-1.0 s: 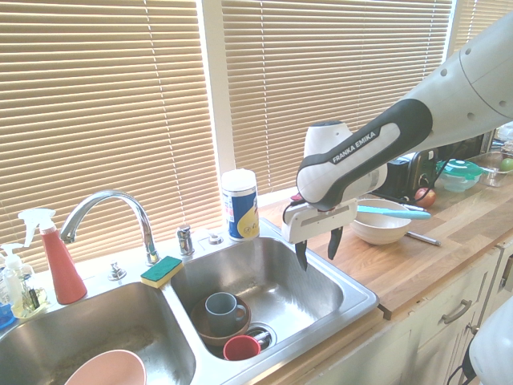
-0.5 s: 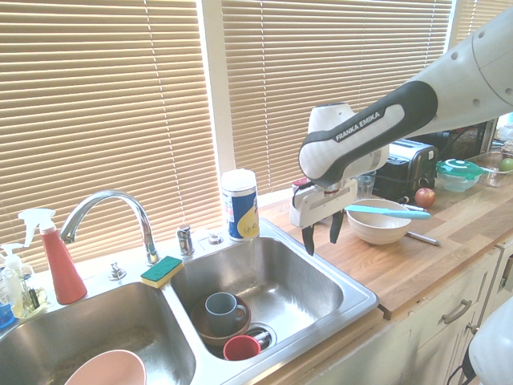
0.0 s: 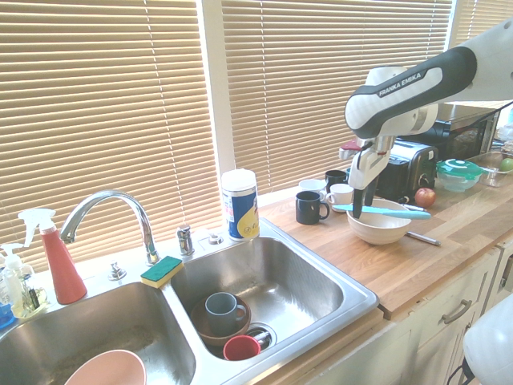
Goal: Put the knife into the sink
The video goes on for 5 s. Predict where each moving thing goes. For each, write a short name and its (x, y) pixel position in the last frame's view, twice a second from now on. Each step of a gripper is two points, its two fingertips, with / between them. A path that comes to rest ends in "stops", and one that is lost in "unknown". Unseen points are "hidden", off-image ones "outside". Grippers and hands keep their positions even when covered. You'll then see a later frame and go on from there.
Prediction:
light blue knife: (383, 212) (383, 212) (383, 212) (383, 212) (382, 211) (378, 210) (379, 201) (375, 196) (357, 193) (322, 201) (281, 238)
white Franka gripper: (356, 218)/(367, 209) (385, 215)/(395, 206) (388, 223)/(397, 212) (385, 221)/(393, 212) (384, 221)/(391, 212) (383, 221)/(388, 214) (384, 211)/(386, 208) (378, 204)/(380, 202) (358, 201)/(362, 199) (319, 213)/(325, 209) (278, 250)/(287, 246)

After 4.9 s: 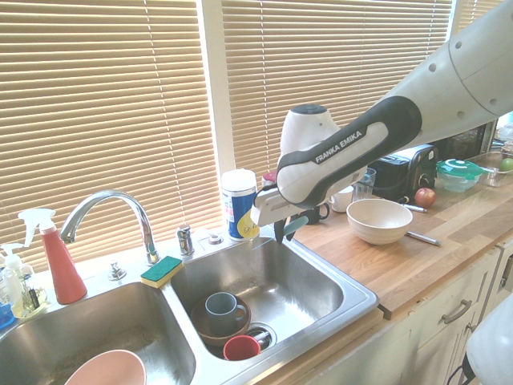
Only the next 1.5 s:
light blue knife: (283, 233) (266, 276) (266, 297) (270, 312)
white Franka gripper: (280, 244)/(289, 241) (265, 288)/(274, 284) (269, 310)/(279, 305) (272, 327)/(282, 321)

